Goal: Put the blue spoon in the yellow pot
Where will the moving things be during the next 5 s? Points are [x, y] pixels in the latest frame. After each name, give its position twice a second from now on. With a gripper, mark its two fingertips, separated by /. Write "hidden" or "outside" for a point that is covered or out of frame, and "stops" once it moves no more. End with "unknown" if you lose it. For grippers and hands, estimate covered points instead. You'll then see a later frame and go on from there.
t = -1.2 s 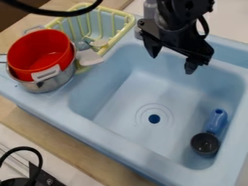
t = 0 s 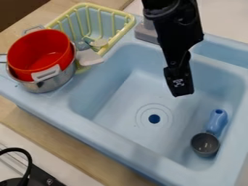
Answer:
blue-handled spoon with grey bowl: [210, 134] [210, 134] [210, 134] [209, 129] [210, 126] [208, 126] [200, 120] [186, 103] [164, 85] [143, 66] [121, 46]
black robot gripper: [176, 71]/[184, 95] [189, 91]/[201, 123] [189, 115]/[205, 149] [184, 125]/[203, 157] [189, 132]/[204, 152] [188, 136]/[201, 150] [180, 132]/[192, 146] [166, 118]/[179, 131] [144, 103]/[160, 115] [124, 84]/[145, 94] [105, 64]/[130, 73]

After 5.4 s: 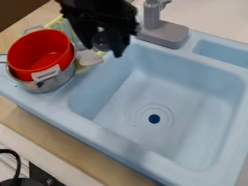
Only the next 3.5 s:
blue-handled spoon with grey bowl: [105, 31] [100, 21] [105, 12] [104, 21] [103, 21] [101, 37] stops
black robot gripper: [89, 48]/[117, 57] [87, 39]/[115, 42] [95, 27]/[122, 24] [95, 36]/[121, 33] [96, 36]/[121, 30] [93, 38]/[123, 29] [102, 34]/[133, 29] [114, 29]/[145, 31]

